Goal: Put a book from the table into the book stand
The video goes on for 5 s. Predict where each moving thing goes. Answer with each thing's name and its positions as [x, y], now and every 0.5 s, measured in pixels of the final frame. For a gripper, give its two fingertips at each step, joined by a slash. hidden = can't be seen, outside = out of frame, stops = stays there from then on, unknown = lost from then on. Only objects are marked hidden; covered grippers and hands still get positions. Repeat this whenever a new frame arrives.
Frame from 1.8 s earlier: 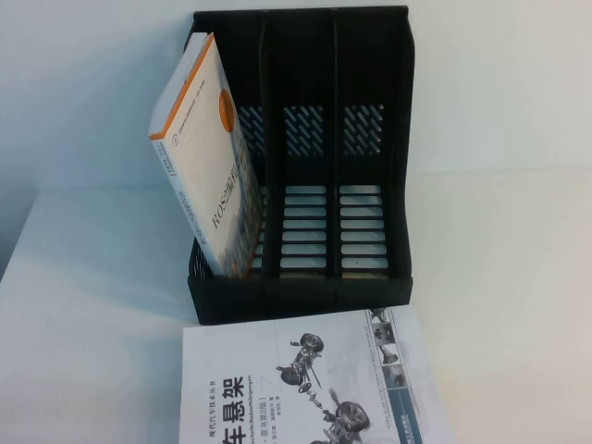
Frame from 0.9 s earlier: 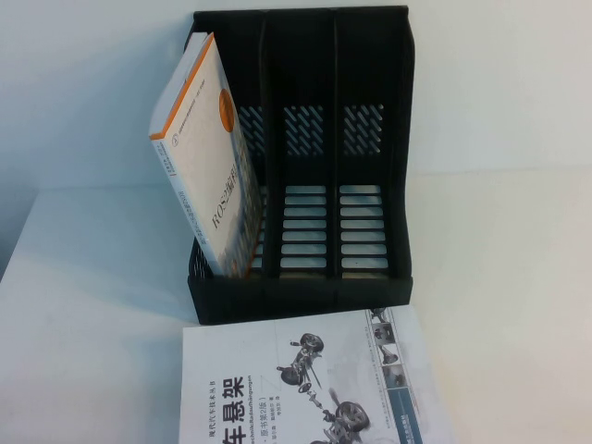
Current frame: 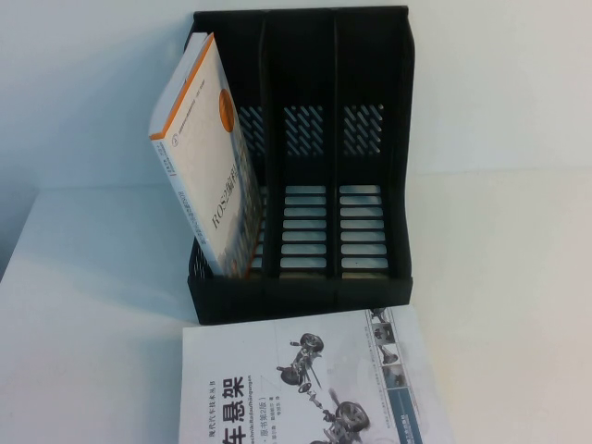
white car suspension book: [307, 388] [307, 388] [307, 388] [307, 388] [307, 388] [314, 386] [320, 376] [320, 386] [327, 385] [348, 381] [365, 379]
robot's left gripper: outside outside [90, 411]/[90, 411] [153, 409]/[153, 409] [198, 398]/[198, 398] [215, 389]/[215, 389] [239, 383]/[239, 383] [209, 392]/[209, 392] [228, 396]/[228, 396] [259, 398]/[259, 398] [294, 405]/[294, 405]

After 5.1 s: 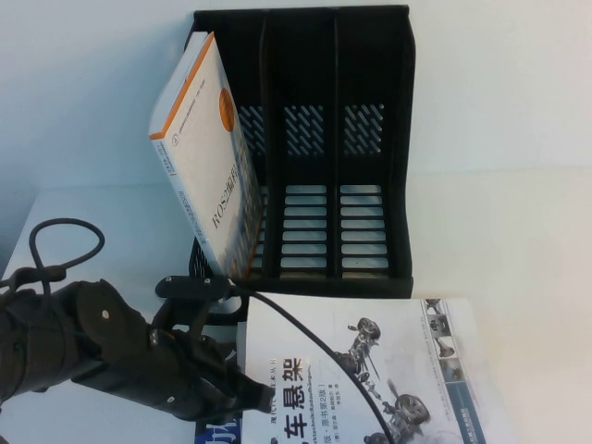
white car suspension book: [368, 378] [368, 381] [369, 383] [374, 382] [379, 381] [381, 381] [383, 381] [383, 381] [383, 381] [382, 380] [380, 377]
robot's left gripper: [289, 400]/[289, 400] [261, 405]/[261, 405] [285, 406]/[285, 406] [291, 405]/[291, 405] [291, 403]/[291, 403] [291, 406]/[292, 406] [277, 367]/[278, 368] [120, 345]/[120, 345] outside outside [23, 341]/[23, 341]
robot's right gripper: outside outside [581, 388]/[584, 388] [546, 400]/[574, 402] [542, 342]/[561, 347] [586, 322]/[587, 322] [554, 365]/[554, 365] [538, 346]/[551, 358] [520, 366]/[537, 378] [475, 389]/[489, 401] [473, 383]/[477, 387]

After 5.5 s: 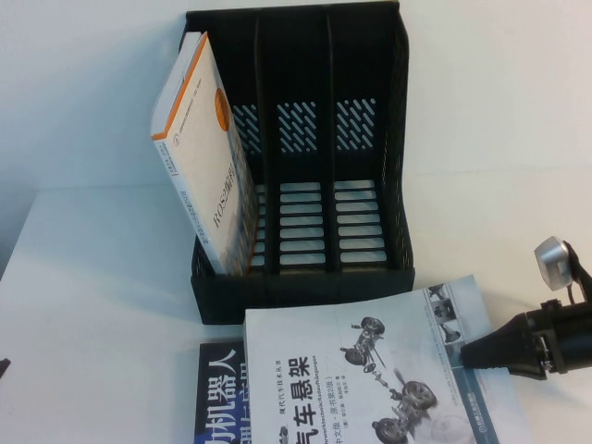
white car suspension book: [377, 374] [402, 354] [426, 334] [433, 214] [432, 98] [421, 74] [401, 80] [391, 90] [397, 104] [395, 85] [393, 67]
robot's left gripper: [5, 363]/[6, 363] [4, 365]/[4, 365] [4, 364]/[4, 364] [2, 362]/[2, 362] [2, 361]/[2, 361] [2, 361]/[2, 361] [2, 361]/[2, 361] outside stops
robot's right gripper: [466, 364]/[469, 368] [470, 366]/[474, 370] [494, 313]/[498, 316] [537, 165]/[541, 166] outside outside outside outside outside outside outside

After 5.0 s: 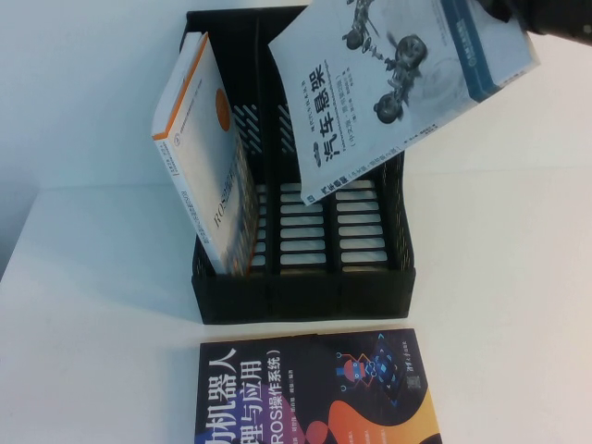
white car suspension book: [393, 67] [363, 108] [349, 135] [338, 153] [329, 163] [329, 163] [329, 163] [329, 163] [329, 163] [329, 163] [325, 161]
robot's right gripper: outside [397, 34]/[408, 36] [378, 65]/[389, 66] [374, 69]/[387, 71] [365, 58]/[398, 66] outside [398, 168]/[399, 168] [417, 245]/[417, 245] [341, 197]/[342, 197] [363, 243]/[364, 243] [361, 189]/[362, 188]

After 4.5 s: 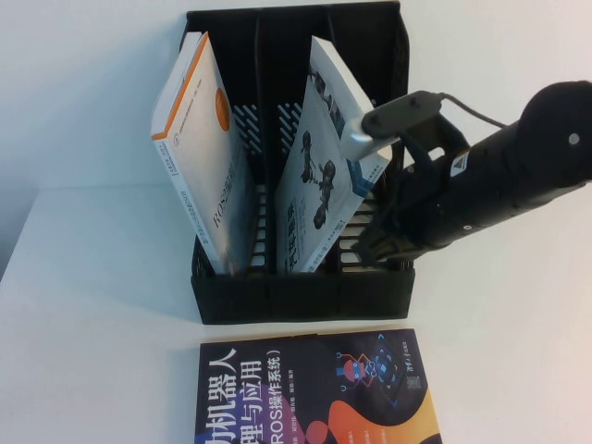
white car suspension book: [329, 163] [325, 161] [304, 155] [298, 155] [306, 156] [314, 157] [322, 158] stops
robot's left gripper: outside outside outside outside outside [127, 415]/[127, 415] [177, 400]/[177, 400] [205, 403]/[205, 403] [242, 409]/[242, 409] [225, 414]/[226, 414] [221, 425]/[221, 425]
robot's right gripper: [363, 243]/[364, 243] [361, 189]/[362, 188] [314, 180]/[314, 180] [310, 161]/[311, 161] [399, 200]/[400, 199] [544, 197]/[545, 196] outside [551, 388]/[551, 388] [539, 390]/[540, 390] [542, 401]/[542, 401] [536, 398]/[536, 398]

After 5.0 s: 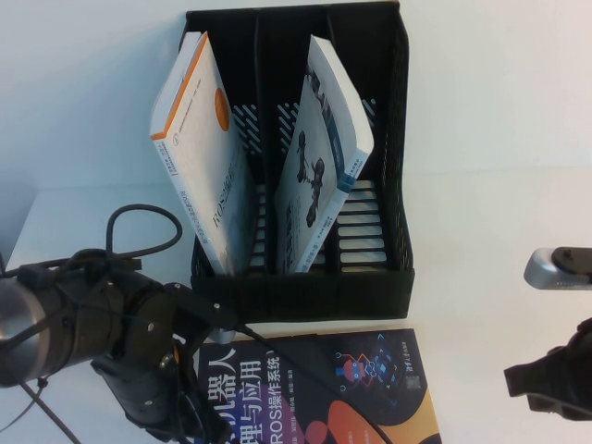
dark purple and orange robotics book: [314, 401] [340, 401] [353, 398] [365, 396] [369, 395] [353, 393] [325, 390] [298, 388] [300, 392] stops
robot's left gripper: [221, 425]/[221, 425] [258, 441]/[258, 441] [273, 428]/[273, 428] [289, 410]/[289, 410] [264, 396]/[264, 397] [196, 310]/[196, 310] [178, 288]/[178, 288] [179, 287]/[179, 287] [172, 270]/[172, 270] [118, 260]/[118, 260] [98, 283]/[98, 283]
robot's right gripper: [536, 398]/[536, 398] [529, 391]/[530, 391] [529, 391]/[530, 391] [528, 389]/[529, 389] [555, 386]/[556, 386] [565, 398]/[566, 398] [503, 413]/[503, 413] [418, 380]/[418, 380] [543, 335]/[544, 335] outside outside

